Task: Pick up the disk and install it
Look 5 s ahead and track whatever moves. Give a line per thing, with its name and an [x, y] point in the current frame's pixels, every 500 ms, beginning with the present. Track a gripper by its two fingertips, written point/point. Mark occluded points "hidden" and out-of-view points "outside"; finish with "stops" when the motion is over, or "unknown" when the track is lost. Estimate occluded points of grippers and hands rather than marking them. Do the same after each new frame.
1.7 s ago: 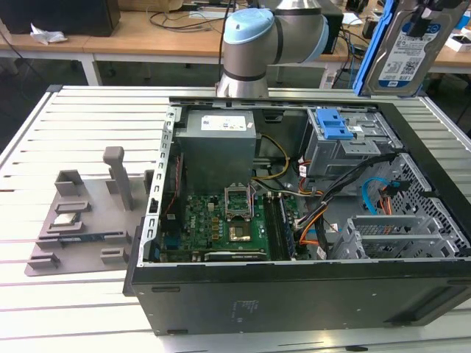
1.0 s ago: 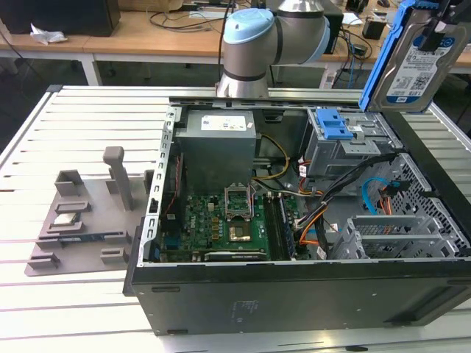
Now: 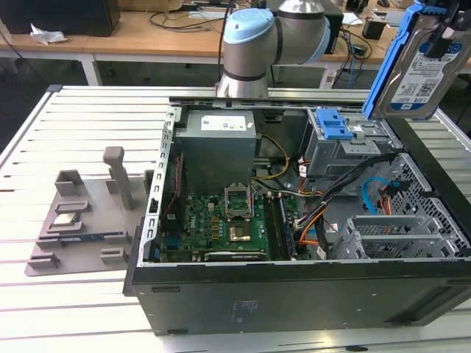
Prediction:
hard disk in blue caddy: [425, 62] [429, 67] [434, 73] [440, 79] [444, 84] [447, 89] [451, 94] [455, 98] [458, 103] [462, 108] [466, 112]
gripper: [416, 47]/[426, 56] [420, 52]/[432, 62] [427, 59]/[439, 69] [433, 64]/[445, 75] [437, 68]/[450, 79] [441, 73]/[455, 84] [445, 77]/[459, 89] [449, 81]/[464, 93] [454, 85]/[469, 99] [458, 90]/outside [462, 94]/outside

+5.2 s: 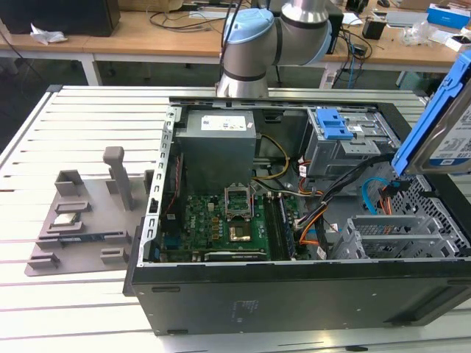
hard disk in blue caddy: [467, 114] [458, 116] [450, 119] [441, 121] [432, 123] [424, 123] [419, 125] [416, 129] [415, 134] [418, 142] [420, 151]
gripper: [464, 96]/outside [468, 101]/outside [463, 104]/outside [445, 104]/[461, 119] [433, 104]/[448, 119] [423, 104]/[438, 120] [418, 106]/[433, 122] [416, 111]/[430, 127] [414, 115]/[426, 131] [417, 122]/[430, 139] [419, 132]/[431, 150]

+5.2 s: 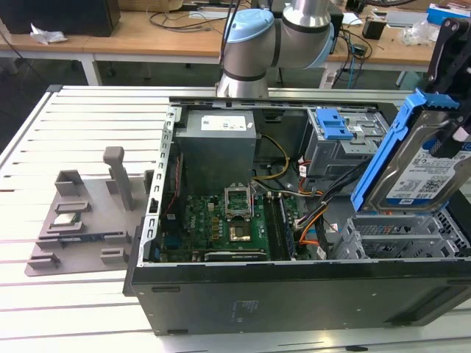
hard disk in blue caddy: [421, 154] [423, 164] [424, 170] [425, 174] [424, 175] [423, 178] [422, 182] [413, 193] [406, 202] [404, 206] [402, 208]
gripper: [420, 136]/[432, 154] [422, 146]/[434, 163] [422, 155]/[434, 172] [422, 155]/[434, 173] [422, 156]/[434, 173] [420, 158]/[432, 176] [419, 163]/[431, 180] [410, 175]/[421, 192] [403, 183]/[414, 201] [400, 189]/[410, 206] [398, 191]/[408, 208]

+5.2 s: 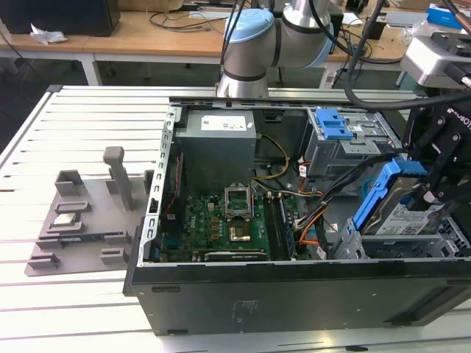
hard disk in blue caddy: [402, 209] [396, 219] [389, 228] [383, 238] [377, 247] stops
gripper: [398, 191]/[408, 208] [397, 189]/[409, 210] [401, 198]/[404, 202] [402, 200]/[402, 200] [407, 197]/[407, 198] [407, 187]/[407, 187] [402, 184]/[402, 184] [401, 183]/[402, 184] [398, 178]/[405, 189] [395, 180]/[402, 191] [393, 182]/[399, 193]

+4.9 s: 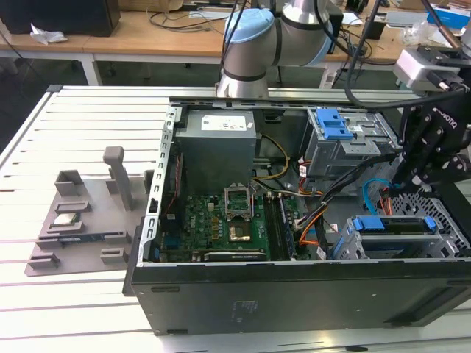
black power connector with orange wires: [391, 192] [391, 192] [391, 192] [391, 193] [393, 196] [398, 203] [402, 209] [405, 213] [406, 216] stops
gripper: [393, 181]/[400, 192] [392, 184]/[398, 195] [393, 186]/[397, 192] [394, 187]/[396, 191] [397, 193]/[400, 198] [403, 204]/[405, 208] [403, 207]/[406, 212] [405, 212]/[408, 217] stops

